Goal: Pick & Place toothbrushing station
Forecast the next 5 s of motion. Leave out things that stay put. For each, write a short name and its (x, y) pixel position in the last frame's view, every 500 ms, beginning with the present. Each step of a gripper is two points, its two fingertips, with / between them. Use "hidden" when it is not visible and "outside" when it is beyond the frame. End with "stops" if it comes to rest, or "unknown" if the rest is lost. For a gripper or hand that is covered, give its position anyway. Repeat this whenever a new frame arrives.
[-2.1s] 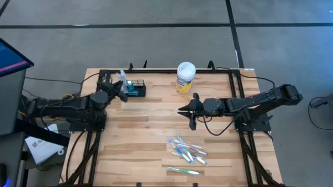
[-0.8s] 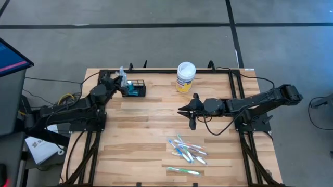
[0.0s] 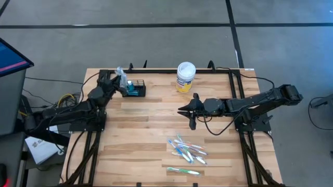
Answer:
robot's left gripper: (120, 76)/(120, 76) (120, 78)/(121, 78) (121, 80)/(122, 80) (121, 81)/(122, 81) (120, 80)/(123, 81) (121, 81)/(124, 83) (118, 79)/(122, 80) (121, 81)/(125, 83) (135, 98)/(136, 101) (139, 105)/(140, 109) (139, 105)/(140, 109)
robot's right gripper: (178, 112)/(178, 110) (178, 112)/(178, 110) (178, 112)/(178, 110) (178, 112)/(178, 110) (178, 112)/(178, 110) (178, 112)/(178, 110) (178, 112)/(178, 110) (178, 112)/(178, 110) (179, 117)/(180, 114) (186, 135)/(186, 133) (185, 145)/(185, 143)

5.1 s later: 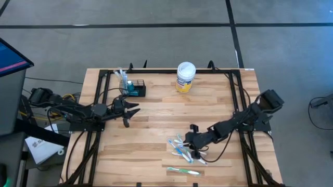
white and lavender toothbrush: (193, 149) (193, 149) (193, 150) (193, 149) (185, 143) (173, 132) (163, 117) (161, 113) stops
robot's left gripper: (139, 105)/(140, 109) (139, 105)/(141, 109) (139, 105)/(141, 109) (139, 105)/(141, 109) (139, 105)/(140, 109) (140, 107)/(141, 111) (140, 108)/(140, 112) (151, 107)/(151, 112) (156, 107)/(156, 112) (156, 107)/(157, 111) (156, 109)/(157, 109)
robot's right gripper: (183, 146)/(183, 143) (183, 146)/(183, 144) (184, 147)/(184, 145) (183, 147)/(183, 147) (176, 143)/(176, 143) (166, 129)/(166, 129) (157, 114)/(157, 114) (156, 109)/(156, 109) stops

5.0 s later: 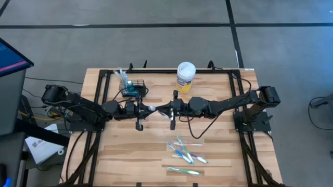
white and lavender toothbrush: (161, 113) (160, 111) (159, 110) (155, 106) (142, 95) (133, 88) (127, 84) (121, 81) stops
robot's left gripper: (156, 109)/(157, 109) (156, 108)/(156, 108) (156, 106)/(156, 106) (151, 103)/(151, 103) (140, 93)/(140, 93) (130, 86)/(130, 86) (121, 81)/(121, 81) (118, 78)/(118, 78) (118, 77)/(118, 77) (120, 77)/(120, 77) (121, 80)/(121, 80)
robot's right gripper: (156, 108)/(156, 108) (156, 108)/(156, 108) (156, 107)/(156, 107) (158, 110)/(159, 104) (161, 111)/(161, 106) stops

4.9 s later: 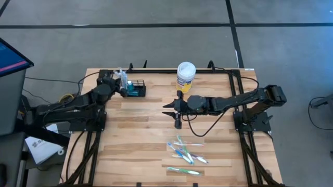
robot's left gripper: (120, 78)/(120, 78) (121, 82)/(121, 82) (121, 83)/(121, 83) (121, 83)/(121, 83) (123, 83)/(123, 83) (121, 84)/(123, 85) (118, 86)/(122, 89) (127, 98)/(129, 101) (136, 108)/(135, 111) (139, 111)/(138, 115) (143, 112)/(142, 116)
robot's right gripper: (162, 112)/(163, 107) (162, 112)/(163, 107) (163, 113)/(163, 108) (163, 113)/(163, 108) (163, 113)/(163, 108) (164, 113)/(164, 109) (164, 113)/(165, 109) (166, 115)/(167, 111) (174, 128)/(174, 123) (181, 139)/(181, 135) (185, 145)/(185, 141)

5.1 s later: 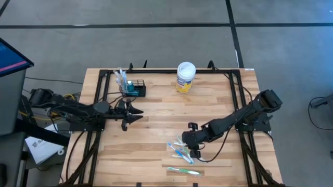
white and orange toothbrush: (188, 144) (188, 144) (188, 145) (188, 144) (182, 141) (171, 135) (161, 128) (156, 121) (156, 119) (155, 118) (155, 117)
robot's left gripper: (143, 113)/(143, 116) (146, 115)/(145, 119) (147, 116)/(146, 120) (147, 116)/(146, 120) (147, 115)/(146, 119) (147, 114)/(146, 118) (146, 113)/(145, 118) (148, 112)/(148, 116) (153, 113)/(152, 118) stops
robot's right gripper: (185, 146)/(185, 142) (188, 147)/(188, 142) (188, 146)/(188, 144) (188, 144)/(188, 144) (182, 140)/(182, 140) (170, 134)/(170, 134) (160, 126)/(160, 126) (155, 120)/(155, 120) (154, 119)/(154, 119) (154, 117)/(154, 117) (154, 117)/(154, 116)

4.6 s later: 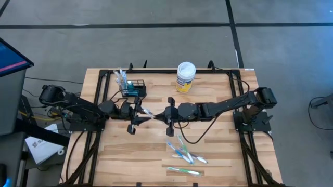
white and orange toothbrush: (155, 118) (155, 116) (151, 113) (146, 109) (139, 98) (134, 89) (128, 83) (125, 81) stops
robot's left gripper: (152, 114)/(151, 118) (152, 115)/(152, 115) (152, 114)/(152, 114) (146, 109)/(146, 109) (138, 96)/(138, 97) (134, 86)/(134, 86) (128, 79)/(128, 79) (123, 77)/(123, 77) (121, 77)/(121, 77) (120, 77)/(120, 77) (121, 81)/(122, 81)

